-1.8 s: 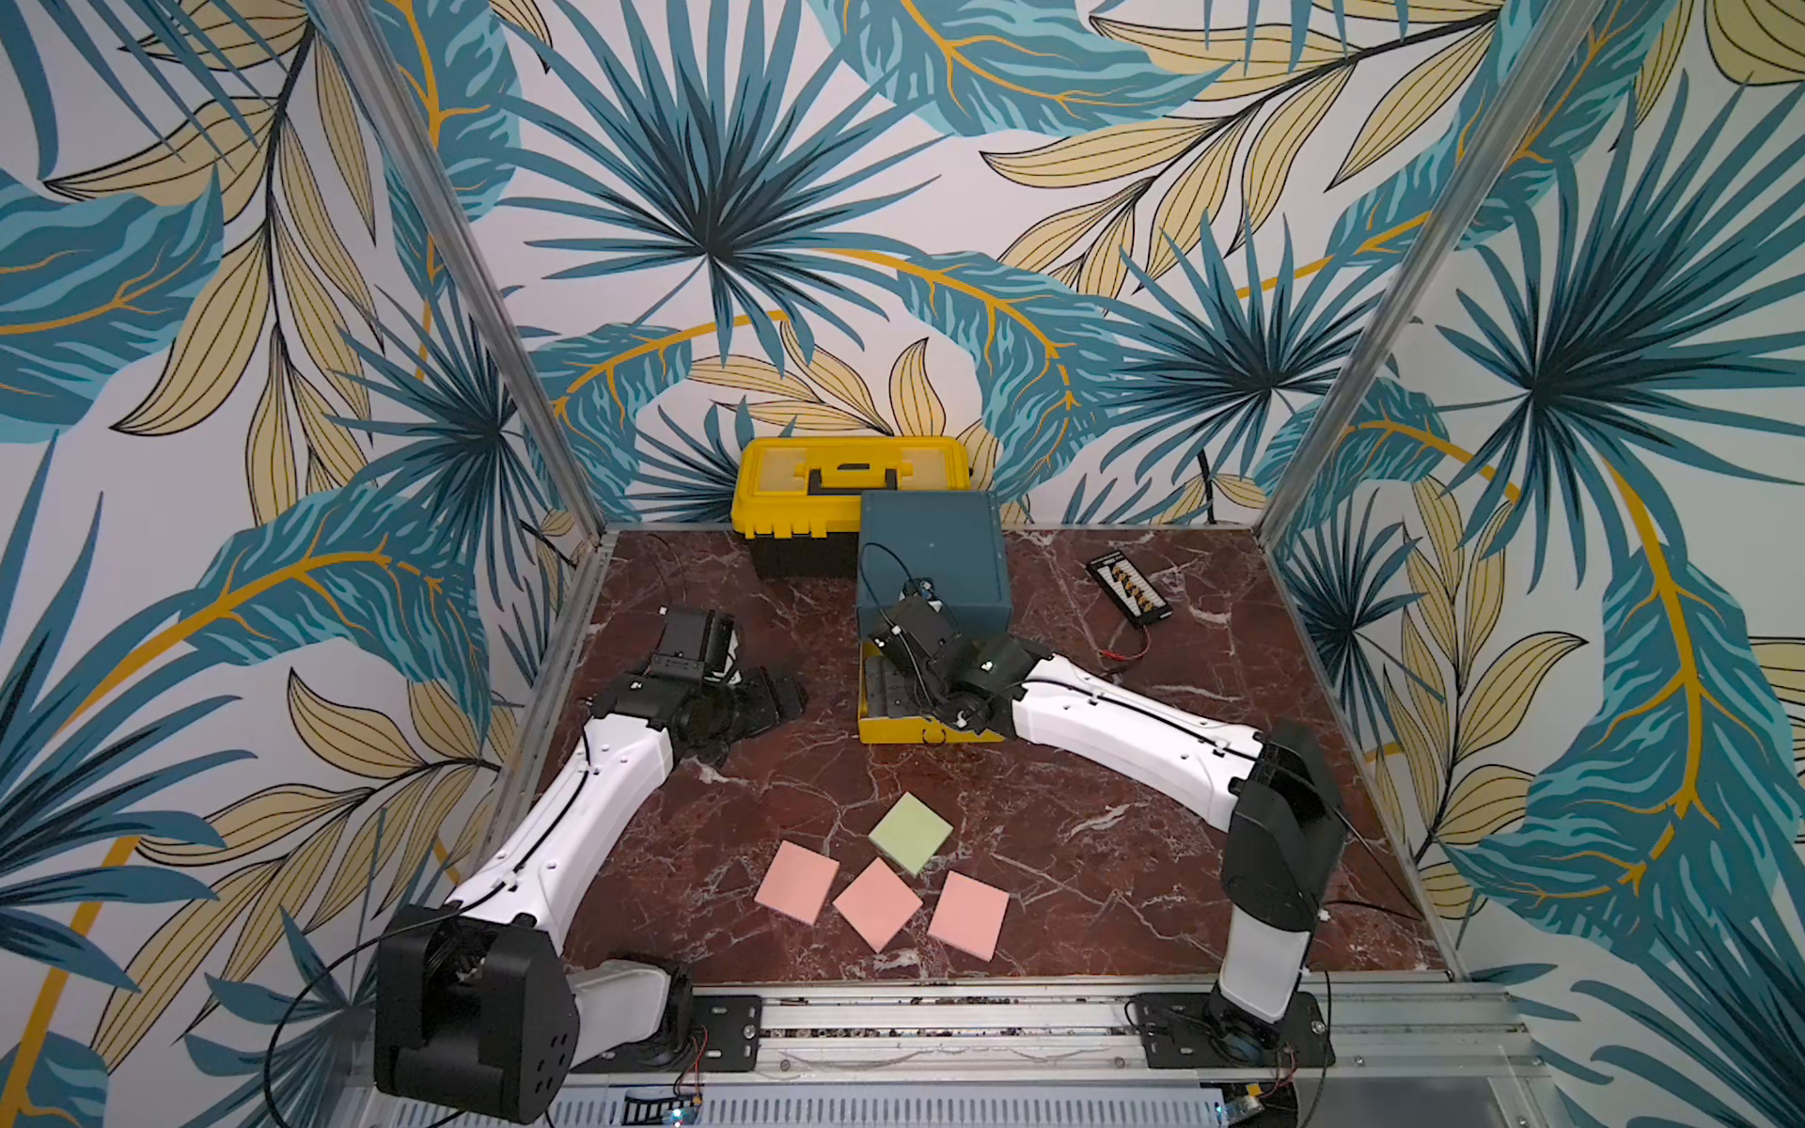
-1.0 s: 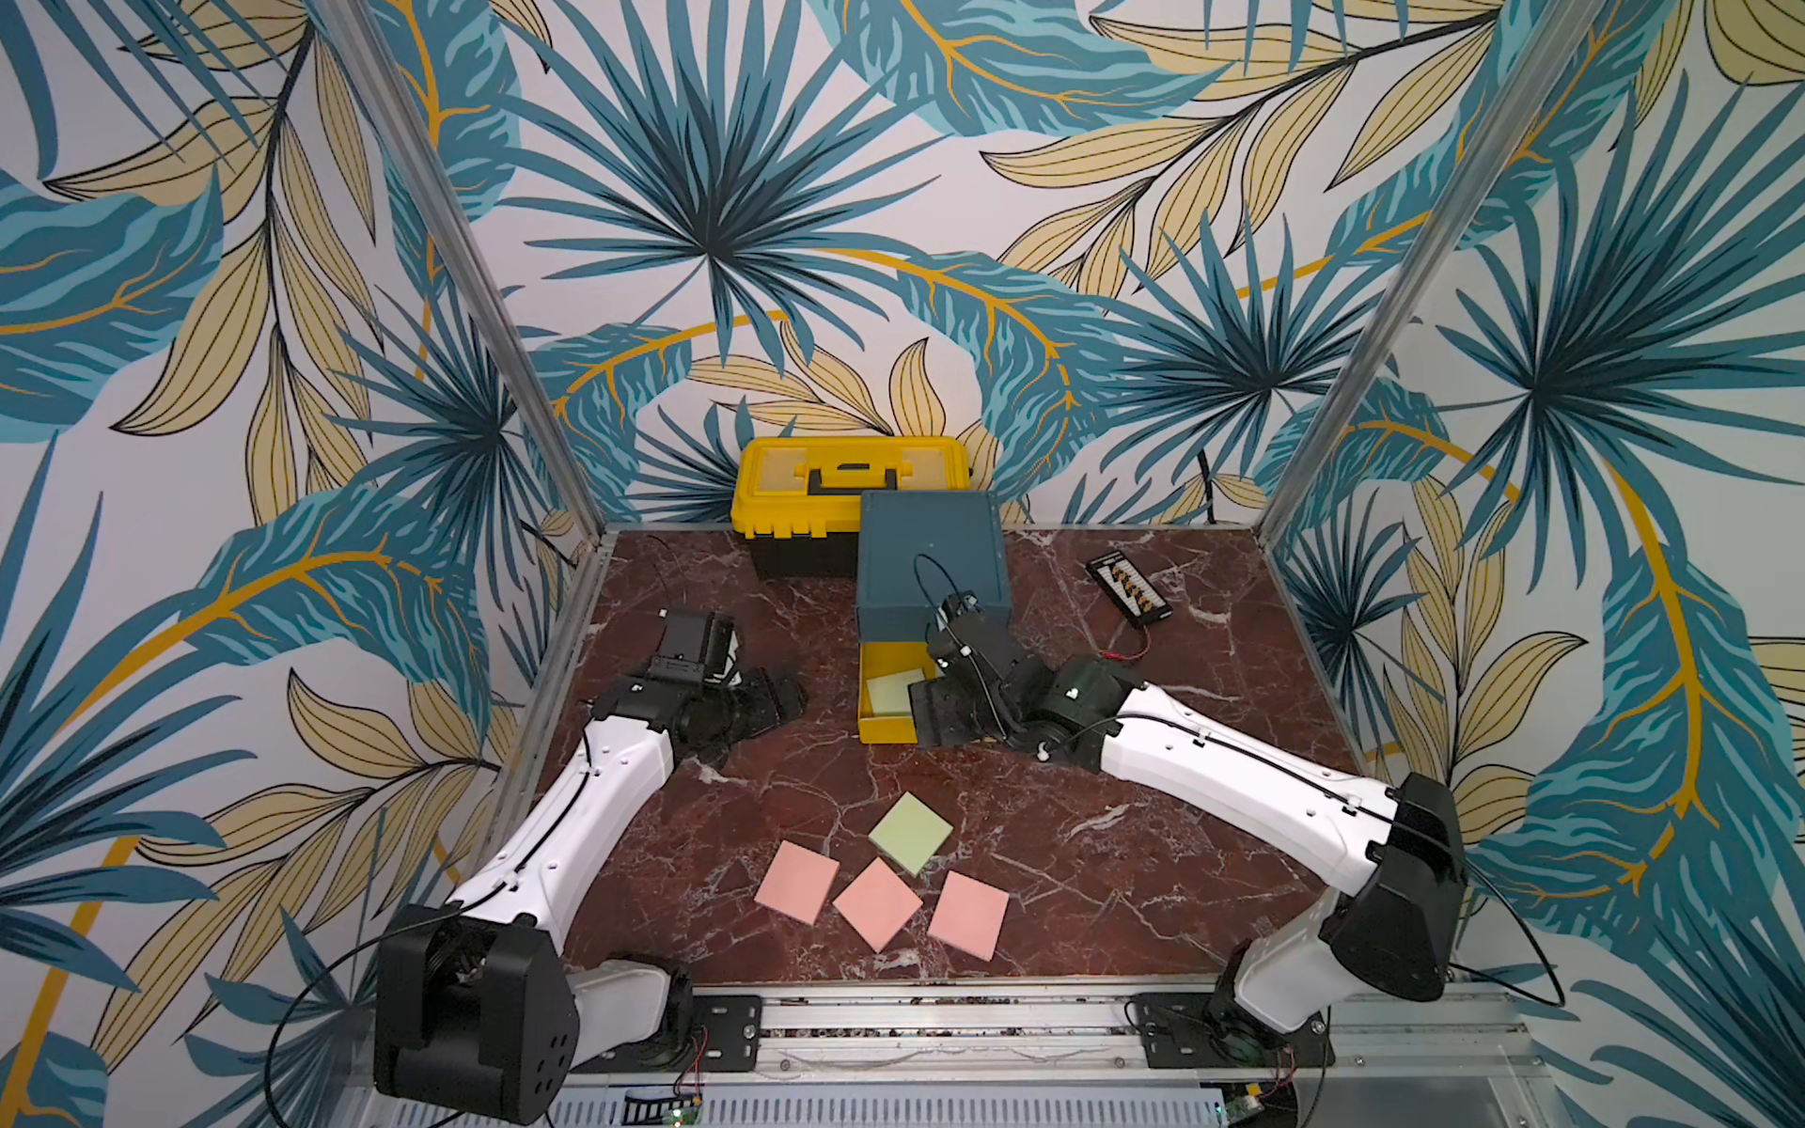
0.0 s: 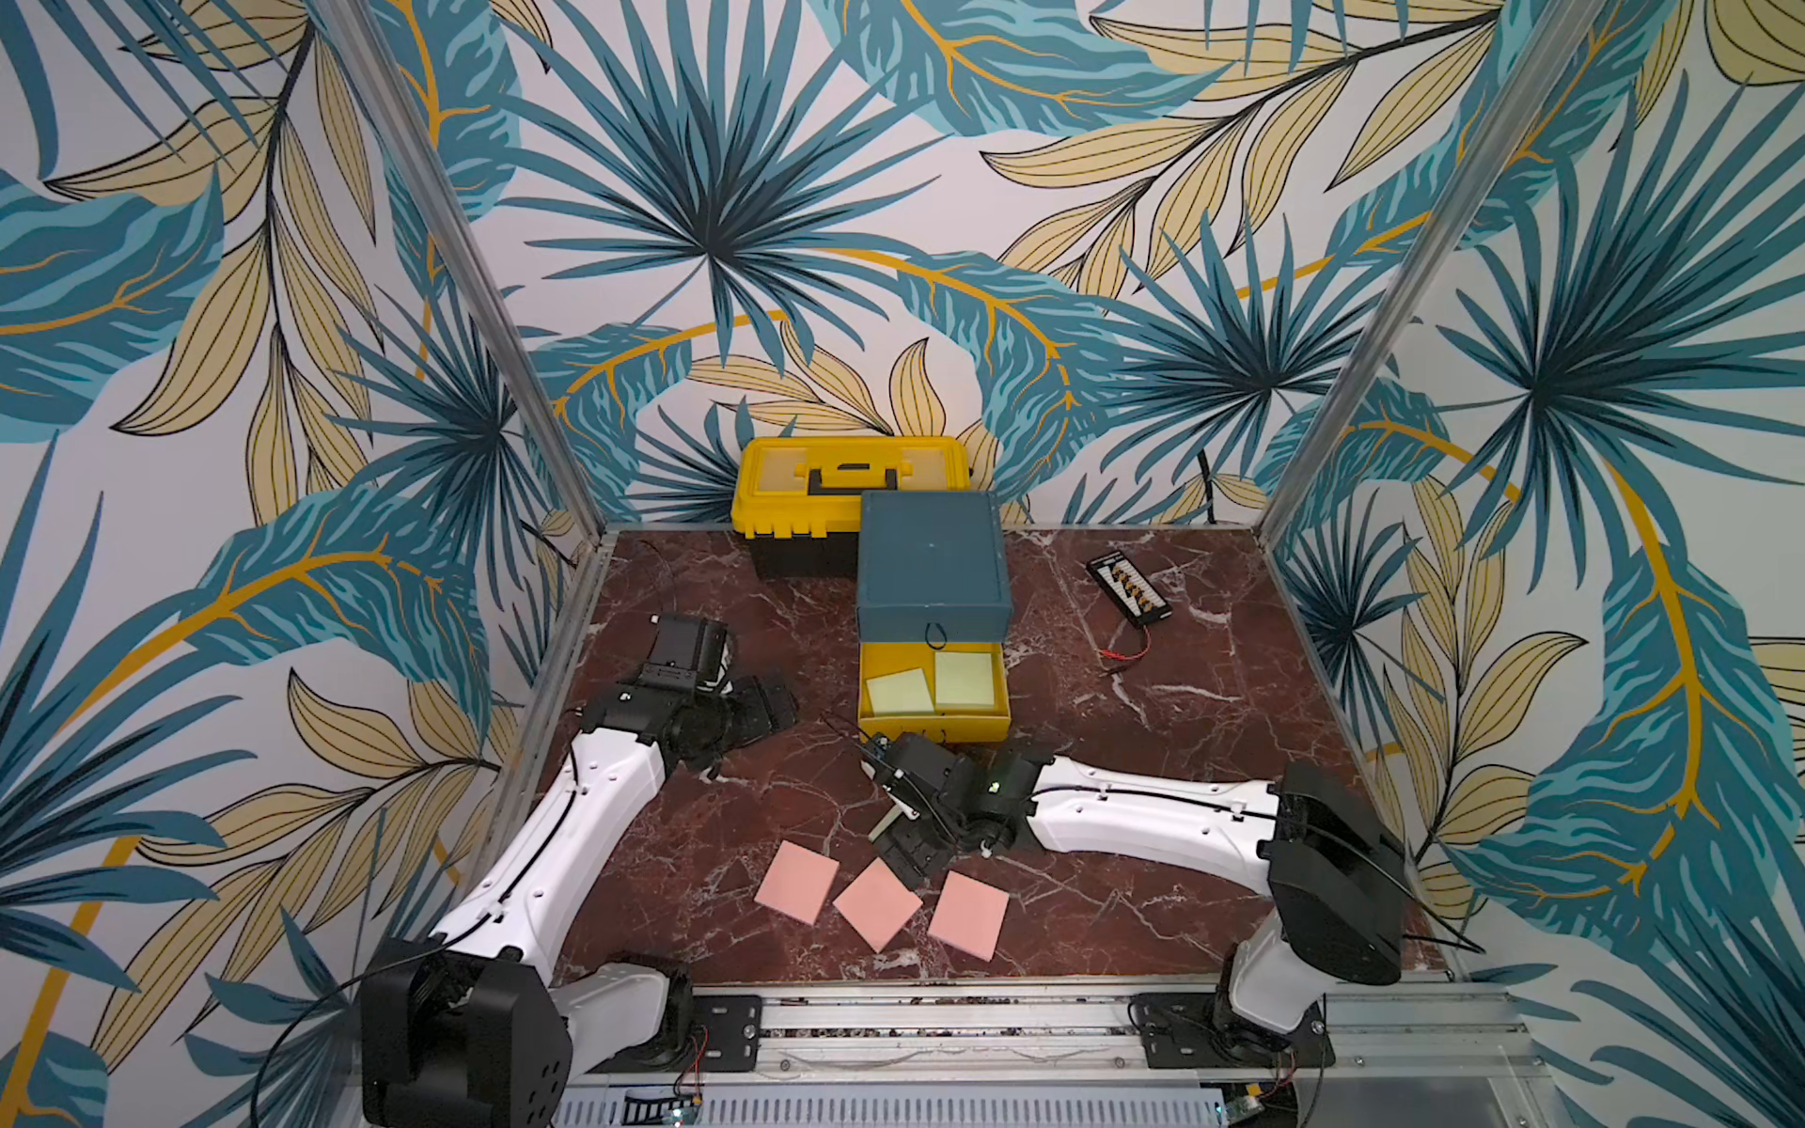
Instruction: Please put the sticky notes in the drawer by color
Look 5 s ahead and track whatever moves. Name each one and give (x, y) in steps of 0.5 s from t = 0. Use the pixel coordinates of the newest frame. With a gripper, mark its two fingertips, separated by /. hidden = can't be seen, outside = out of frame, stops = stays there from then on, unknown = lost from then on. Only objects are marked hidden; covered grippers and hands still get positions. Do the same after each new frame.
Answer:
green sticky note pad: (908, 832) (908, 832) (908, 832) (908, 832) (915, 837) (918, 838) (919, 838) (942, 843) (936, 798) (928, 736) (936, 691)
robot's right gripper: (887, 857)/(936, 804) (893, 868)/(939, 813) (896, 860)/(941, 806) (886, 856)/(933, 806) (878, 851)/(925, 802) (881, 847)/(921, 805) (886, 846)/(922, 808) (908, 849)/(944, 811) (899, 797)/(942, 758) (905, 717)/(959, 682) (913, 666)/(971, 642)

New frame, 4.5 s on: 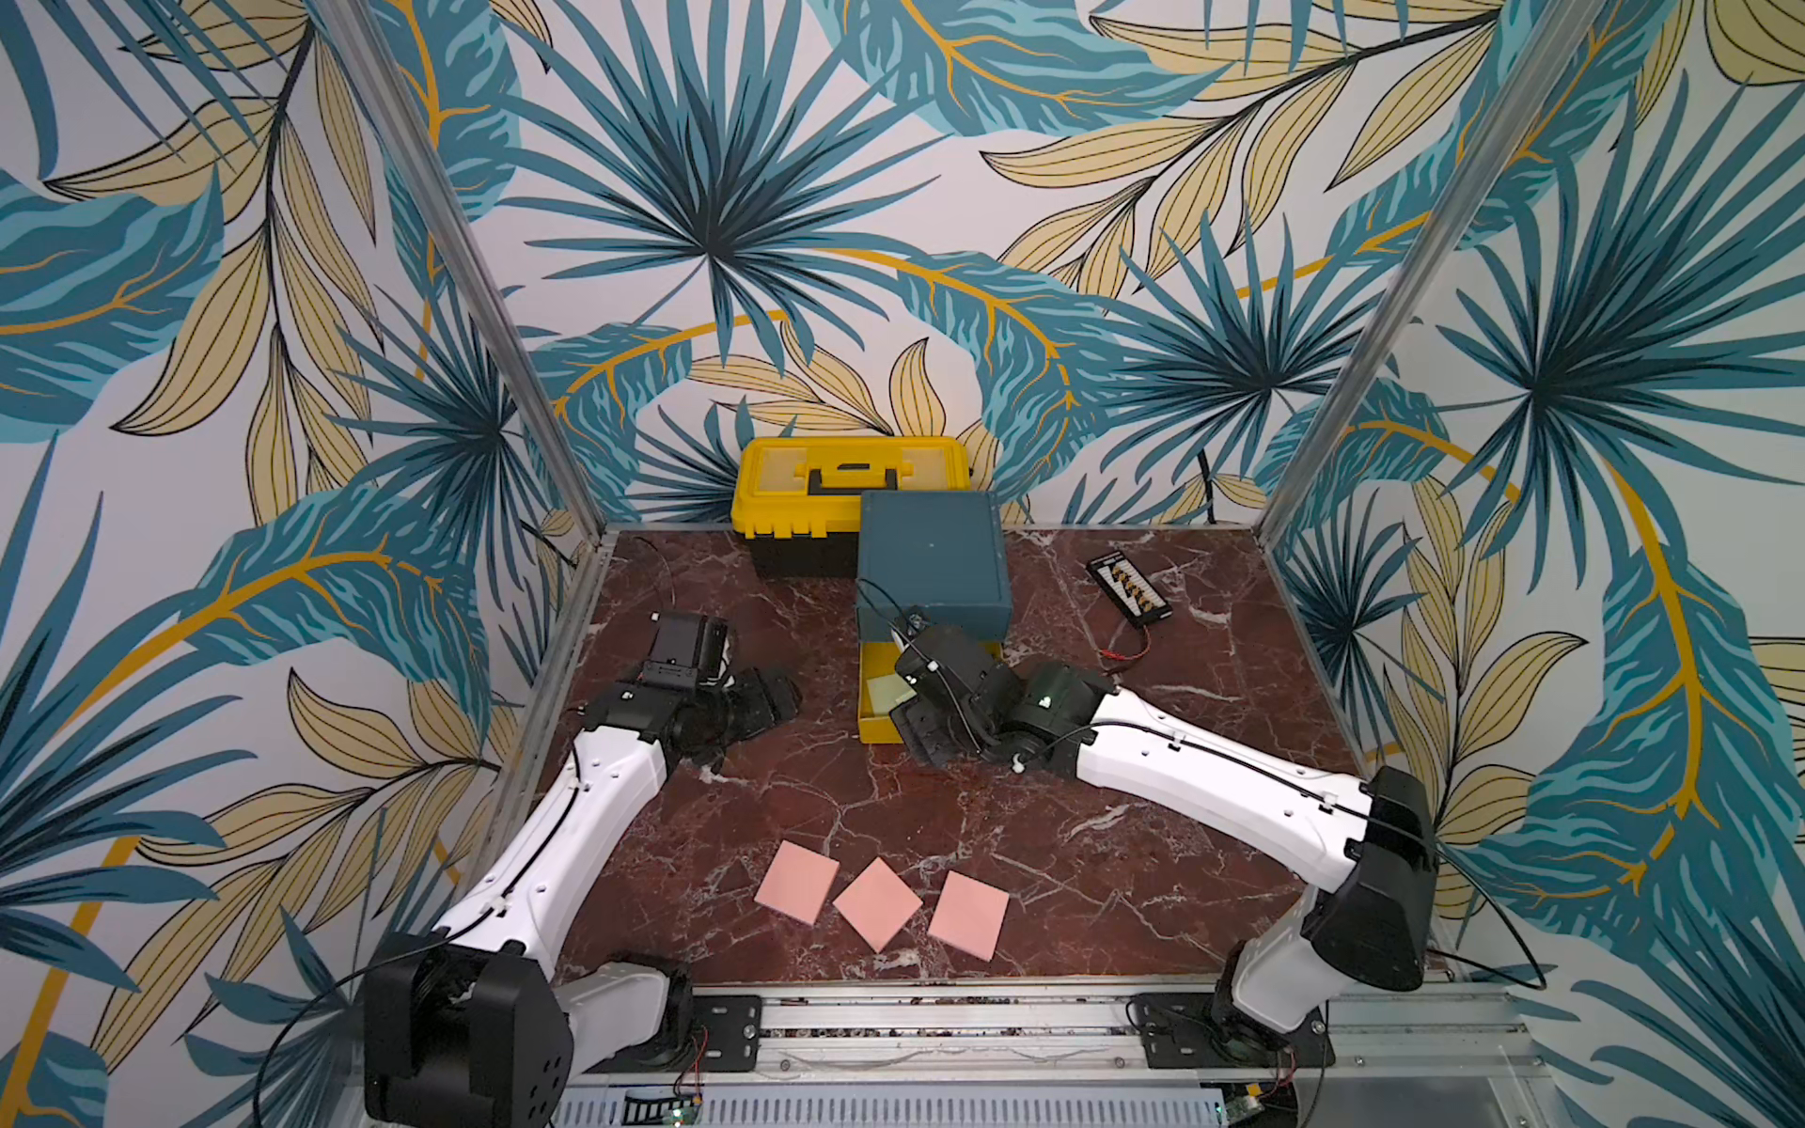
green sticky note pad: (928, 736) (936, 691) (931, 688) (925, 688) (948, 688) (955, 683) (954, 674) (953, 666) (951, 651) hidden hidden
yellow drawer with loop handle: (934, 694) (934, 694) (934, 694) (934, 694) (934, 694) (934, 689) (934, 680) (934, 671) (934, 654) (933, 638) (931, 629)
robot's right gripper: (905, 717)/(959, 682) (913, 666)/(971, 642) (909, 670)/(965, 652) (899, 677)/(962, 656) (944, 656)/(974, 647) (964, 749)/(973, 746) (952, 736)/(961, 733) (946, 713)/(954, 710) (949, 697)/(956, 696) (938, 675)/(946, 674) (925, 663)/(943, 662)

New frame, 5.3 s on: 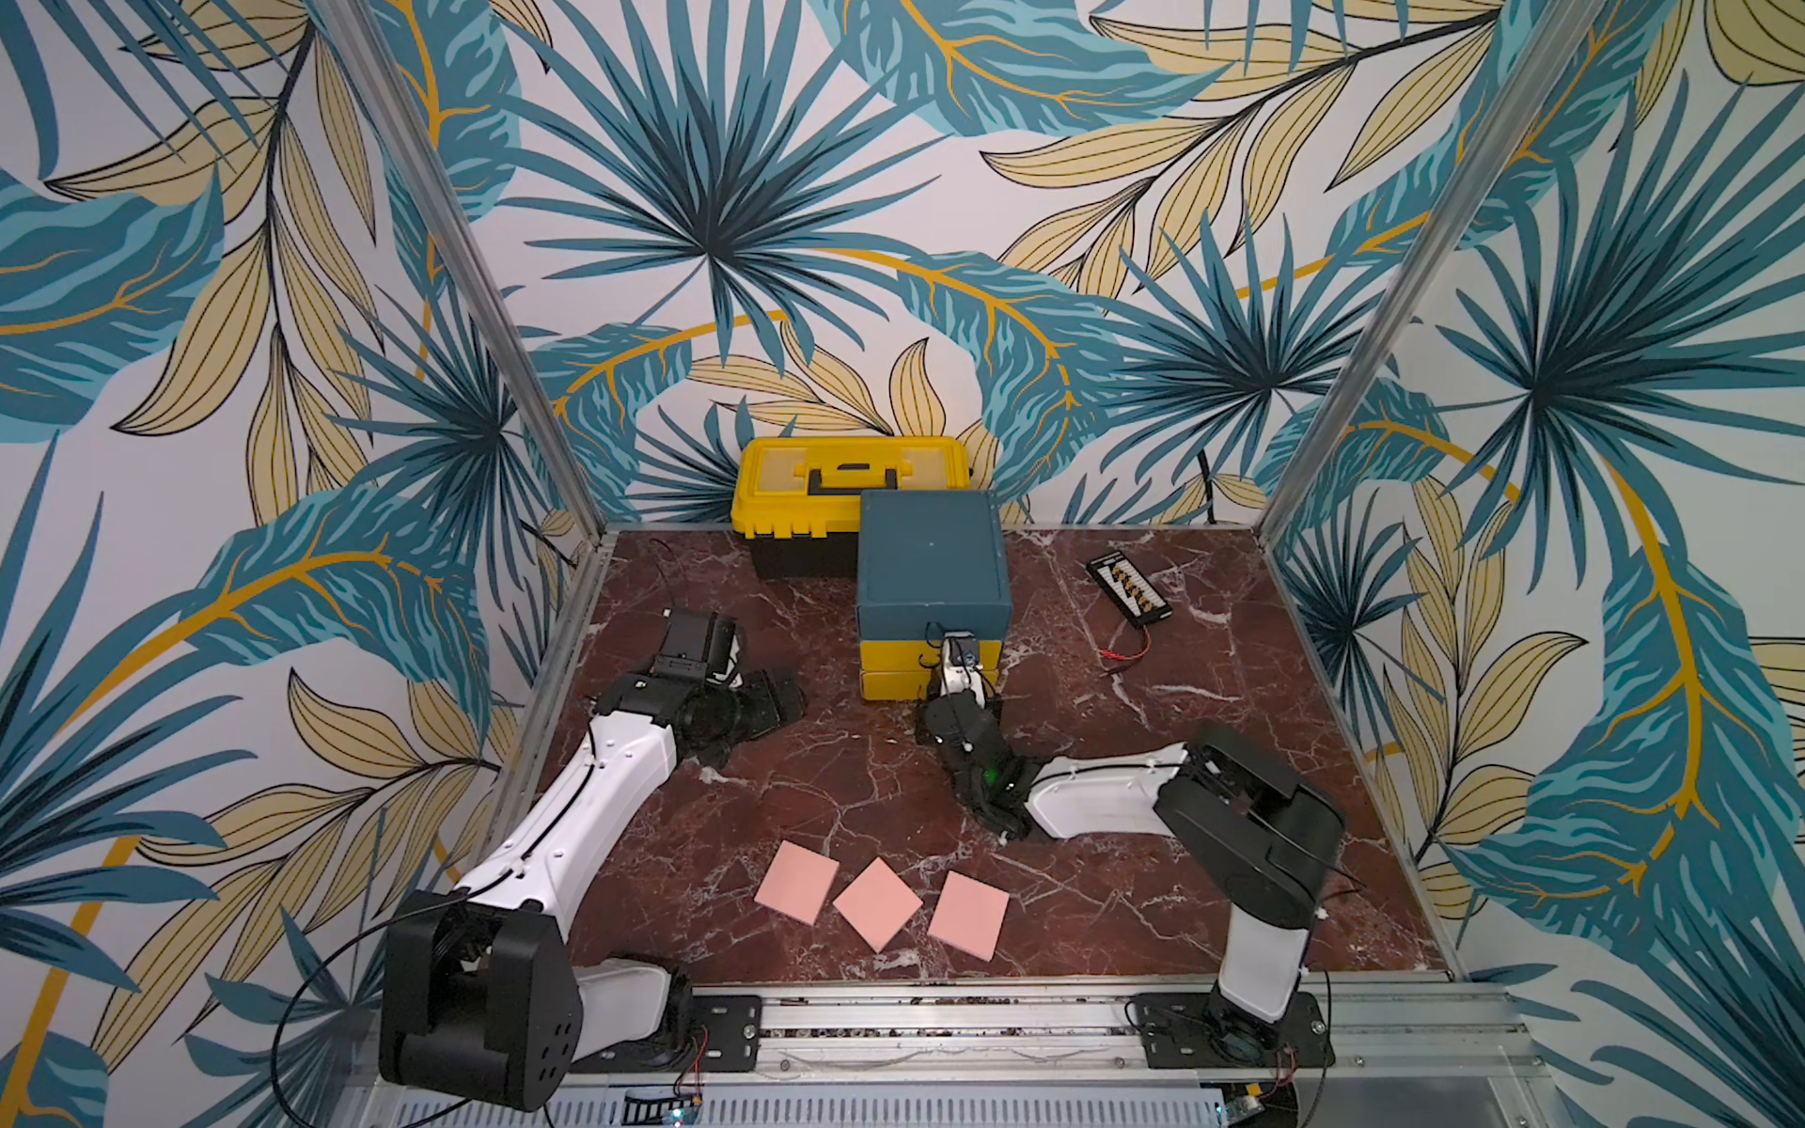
robot's right gripper: (933, 671)/(953, 669) (949, 688)/(985, 693) (923, 721)/(955, 737) (936, 717)/(961, 737) (924, 703)/(944, 722) (923, 697)/(935, 711) (927, 699)/(932, 705) (929, 704)/(932, 708) (931, 710)/(934, 714) (921, 700)/(930, 711) (912, 690)/(919, 700)

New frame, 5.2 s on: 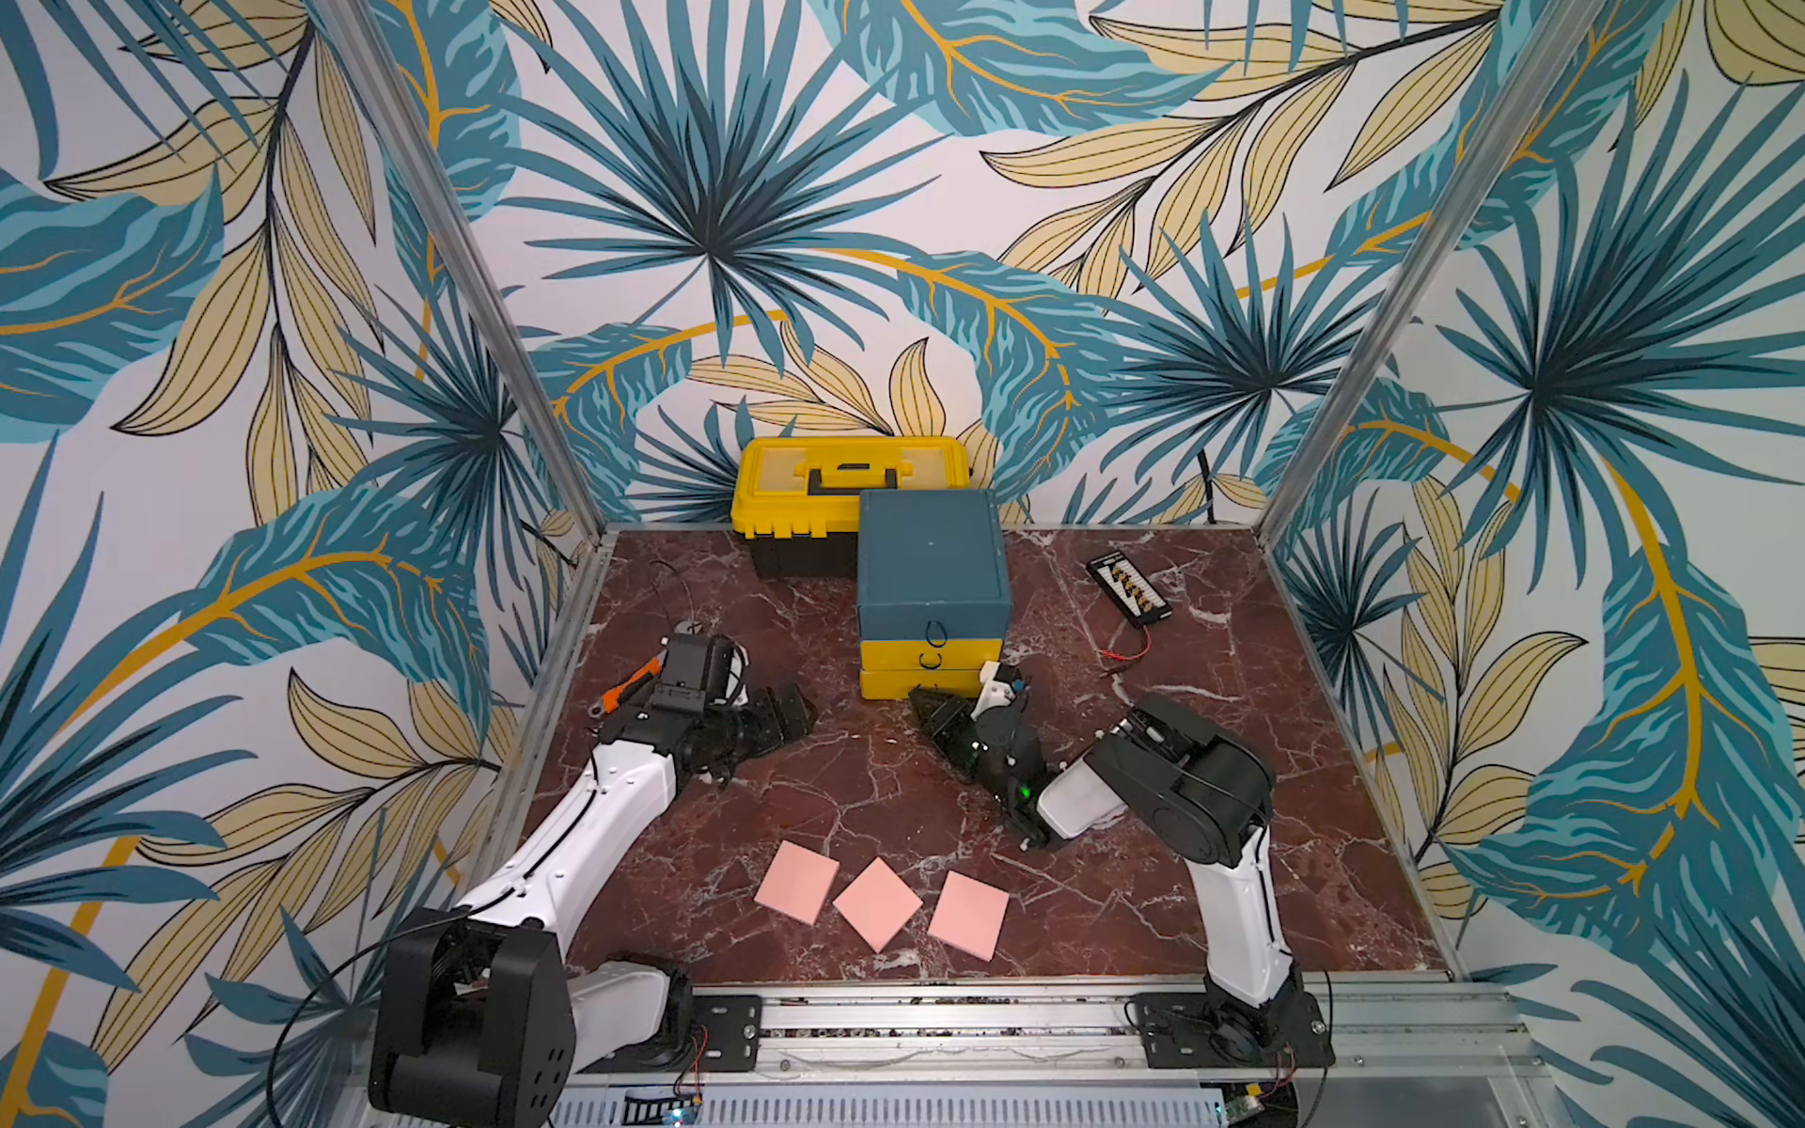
robot's right gripper: (912, 691)/(918, 699) (915, 694)/(915, 695) (916, 713)/(917, 714) (916, 735)/(917, 735) (915, 720)/(925, 734) (908, 702)/(918, 715) (913, 707)/(913, 708) (913, 730)/(914, 731) (917, 721)/(926, 734) (916, 703)/(924, 716) (915, 699)/(920, 707)

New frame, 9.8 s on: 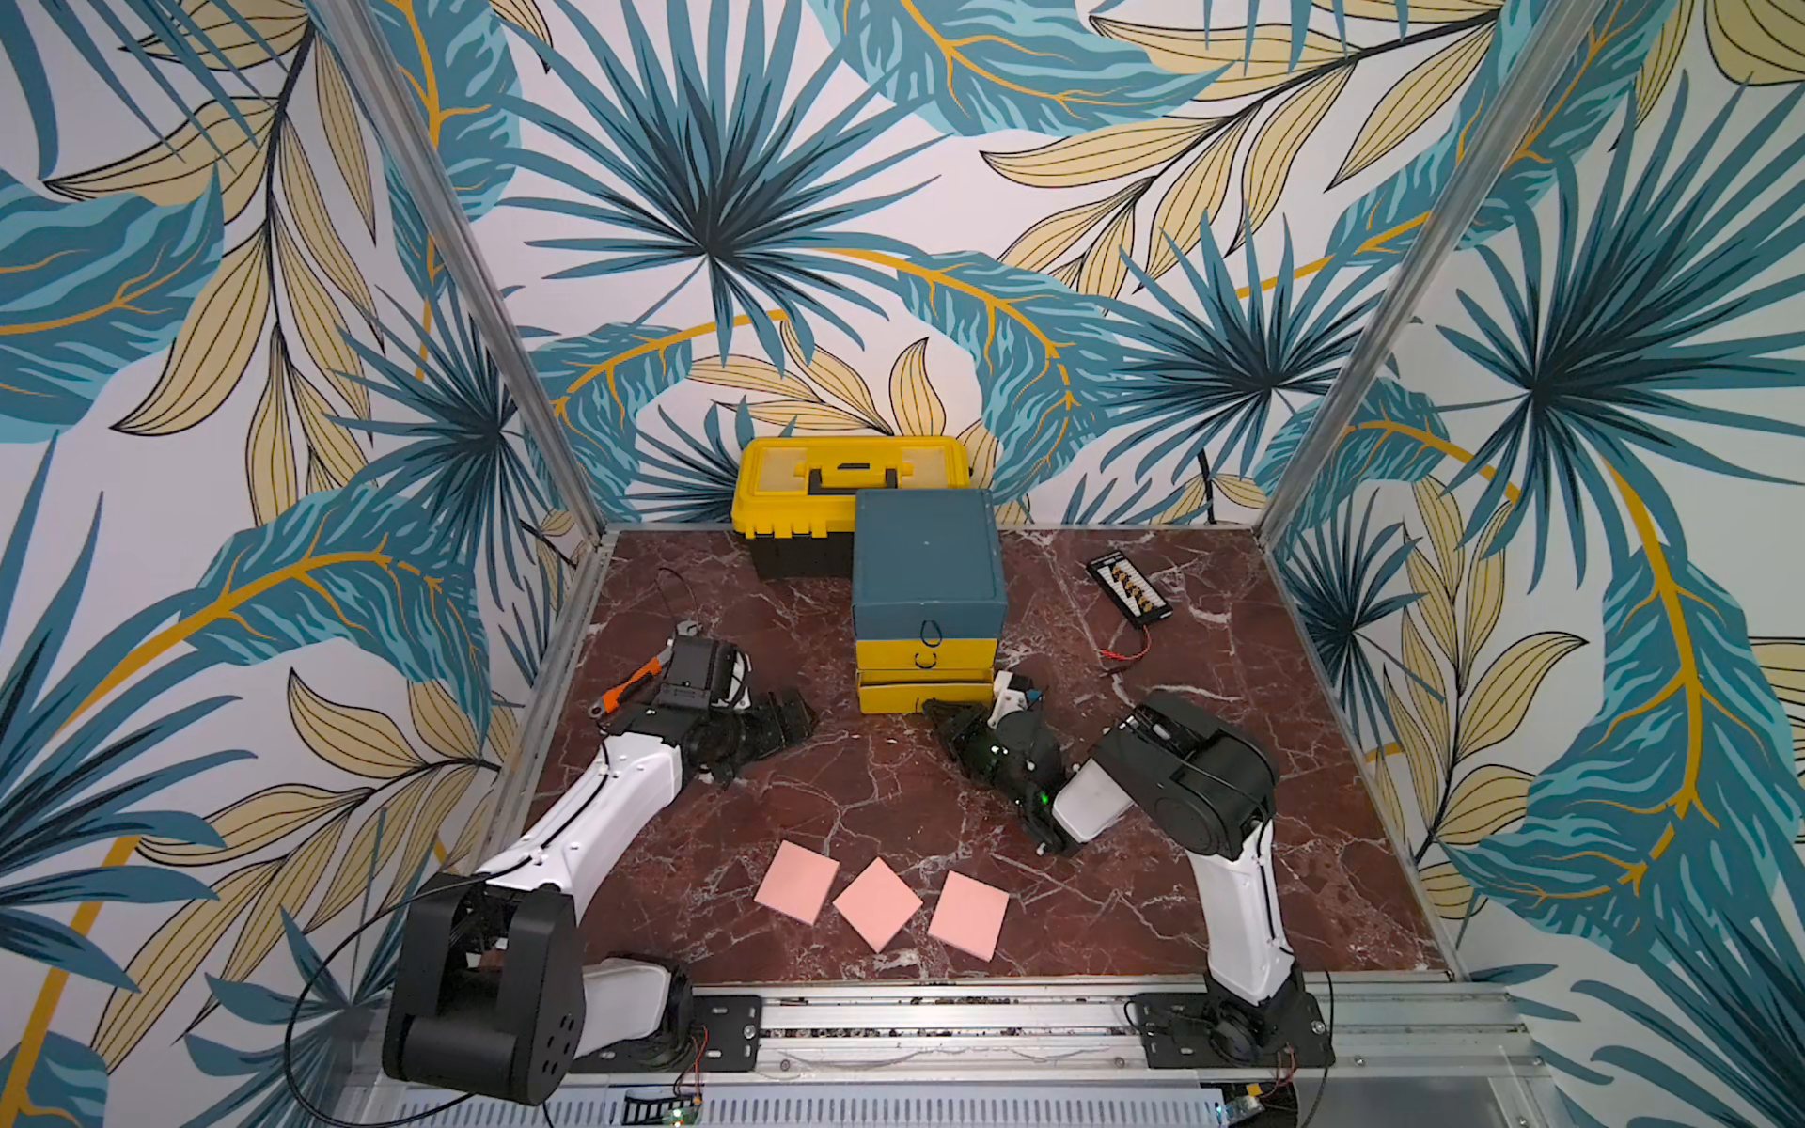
yellow drawer with loop handle: (925, 668) (925, 697) (925, 716) stops
robot's left gripper: (758, 748)/(815, 719) (753, 754)/(812, 725) (750, 757)/(809, 727) (750, 758)/(809, 728) (750, 758)/(809, 728) (750, 751)/(809, 721) (750, 748)/(809, 718) (750, 748)/(809, 718) (750, 748)/(809, 718) (748, 754)/(808, 723) (750, 825)/(824, 807)
robot's right gripper: (926, 704)/(926, 706) (925, 734)/(926, 736) (926, 763)/(927, 765) (926, 769)/(926, 771) (924, 769)/(925, 771) (921, 772)/(923, 775) (913, 773)/(924, 790) (922, 773)/(933, 788) (932, 769)/(947, 785) (935, 760)/(953, 772) (937, 735)/(972, 743)

